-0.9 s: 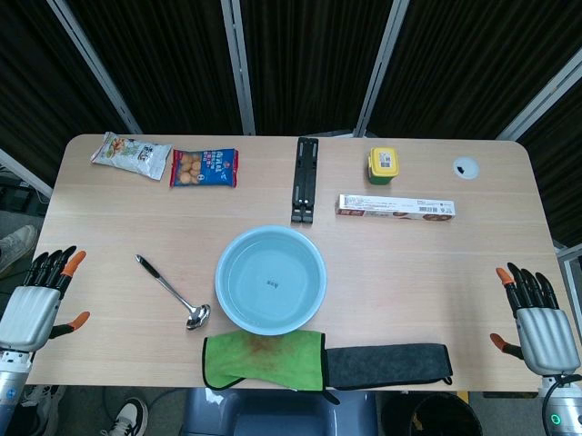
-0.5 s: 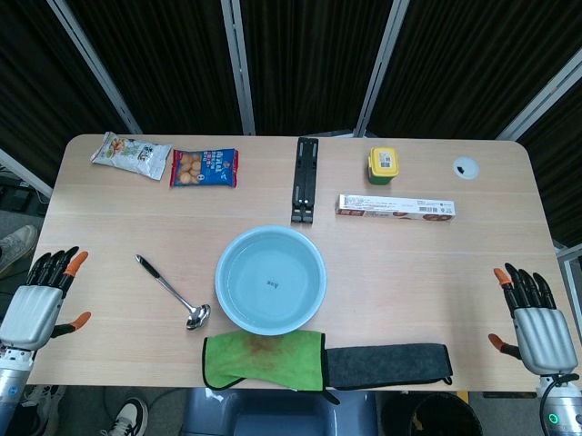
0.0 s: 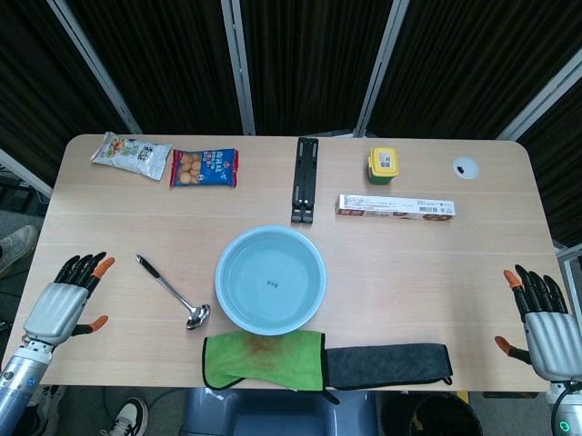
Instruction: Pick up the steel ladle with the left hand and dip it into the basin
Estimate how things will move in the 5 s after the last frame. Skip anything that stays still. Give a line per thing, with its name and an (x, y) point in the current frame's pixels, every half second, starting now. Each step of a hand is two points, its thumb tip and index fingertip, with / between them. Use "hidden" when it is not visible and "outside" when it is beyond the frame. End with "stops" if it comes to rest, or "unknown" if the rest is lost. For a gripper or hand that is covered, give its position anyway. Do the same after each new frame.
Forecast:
steel ladle with black handle: (174, 292) (174, 292) (174, 292) (174, 292) (174, 292) (174, 292) (176, 293) (170, 297) (163, 305) (171, 318) (192, 310)
left robot hand: (106, 317)/(114, 259) (121, 308)/(132, 267) (140, 299)/(148, 274) (159, 292)/(165, 279) (163, 293)/(168, 280) (164, 292)/(168, 282) (164, 291)/(166, 284) (159, 293)/(161, 289) (153, 302)/(155, 298) (160, 315)/(163, 310) (181, 306)/(184, 301)
right robot hand: (497, 338)/(506, 271) (492, 332)/(498, 266) (494, 329)/(502, 263) (497, 325)/(507, 259) (499, 323)/(509, 258) (498, 323)/(508, 258) (494, 327)/(502, 261) (490, 330)/(497, 264) (487, 333)/(491, 266) (484, 336)/(487, 269) (482, 338)/(485, 271)

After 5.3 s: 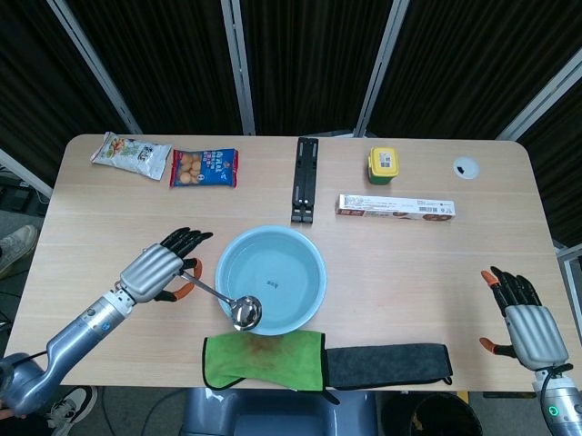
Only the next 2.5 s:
steel ladle with black handle: (204, 287) (236, 264) (256, 262) (259, 266) (257, 272) (253, 273)
left robot hand: (193, 283)/(195, 278) (225, 260)/(227, 254) (246, 258)/(248, 254) (250, 261)/(252, 257) (248, 266)/(250, 262) (245, 268)/(247, 263)
right robot hand: (480, 339)/(482, 272) (482, 337)/(485, 270) (488, 337)/(492, 269) stops

